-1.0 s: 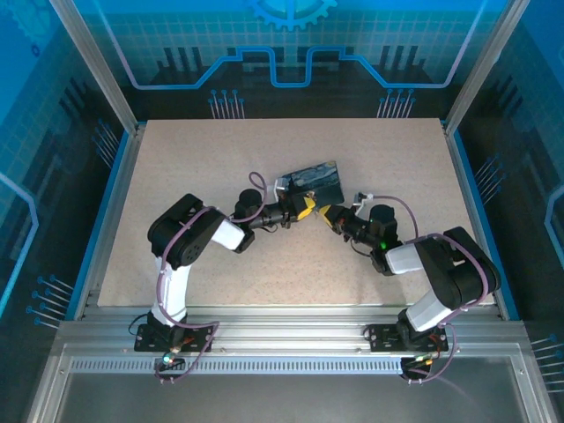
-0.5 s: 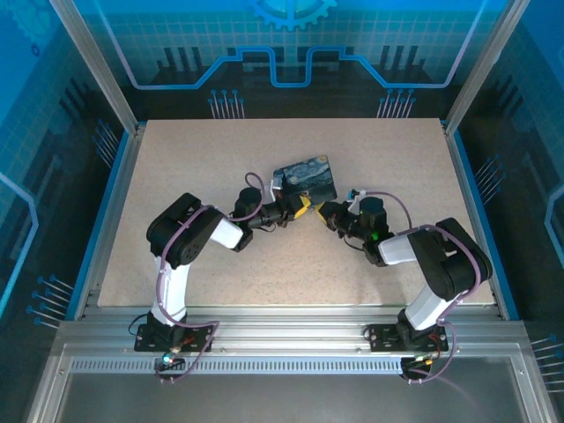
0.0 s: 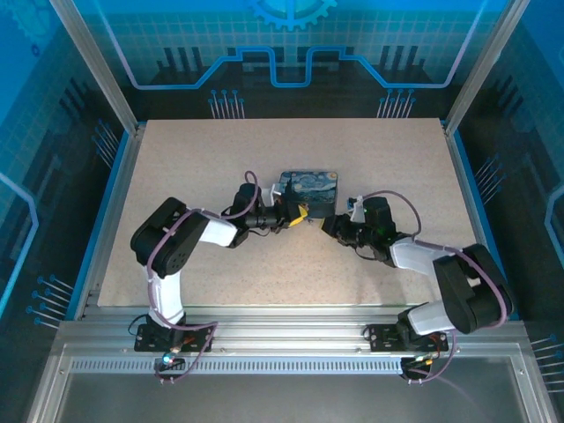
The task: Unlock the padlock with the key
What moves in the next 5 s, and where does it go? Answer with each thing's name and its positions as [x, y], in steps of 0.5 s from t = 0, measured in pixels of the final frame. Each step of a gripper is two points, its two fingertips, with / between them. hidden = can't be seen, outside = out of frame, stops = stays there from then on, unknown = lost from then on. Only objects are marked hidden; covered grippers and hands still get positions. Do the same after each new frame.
robot's left gripper: [304, 215]/[305, 214] [302, 216]/[303, 216] [302, 215]/[303, 215] [303, 215]/[303, 214] [303, 215]/[303, 214] [300, 216]/[301, 215] [290, 224]/[295, 219] [283, 220]/[291, 212] [269, 228]/[287, 216] [258, 236]/[278, 224] [254, 241]/[275, 229]
robot's right gripper: [320, 225]/[325, 229] [316, 229]/[325, 227] [308, 232]/[318, 227] [302, 224]/[312, 219] [303, 224]/[311, 220] [306, 223]/[306, 223] [306, 231]/[306, 231] [309, 234]/[310, 234] [310, 229]/[311, 229] [308, 233]/[309, 233] [300, 229]/[300, 228]

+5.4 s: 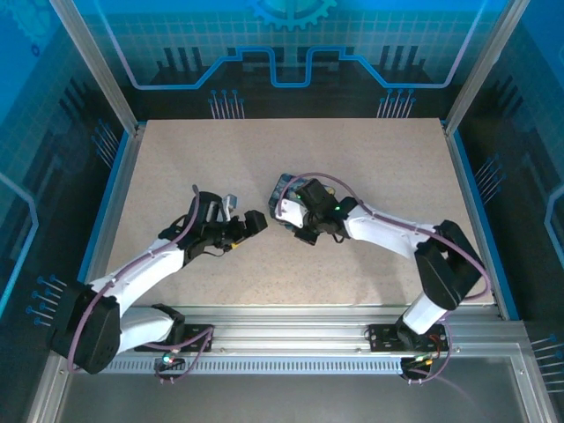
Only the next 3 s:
robot's left gripper: [246, 237]/[266, 224] [239, 239]/[260, 227] [239, 241]/[260, 228] [239, 241]/[261, 228] [233, 229]/[256, 216] [188, 186]/[219, 182] [181, 208]/[211, 204]
robot's right gripper: [296, 227]/[296, 227] [317, 212]/[317, 211] [385, 201]/[386, 201] [390, 215]/[391, 215] [379, 201]/[408, 212] [379, 193]/[412, 197] [373, 199]/[405, 198]

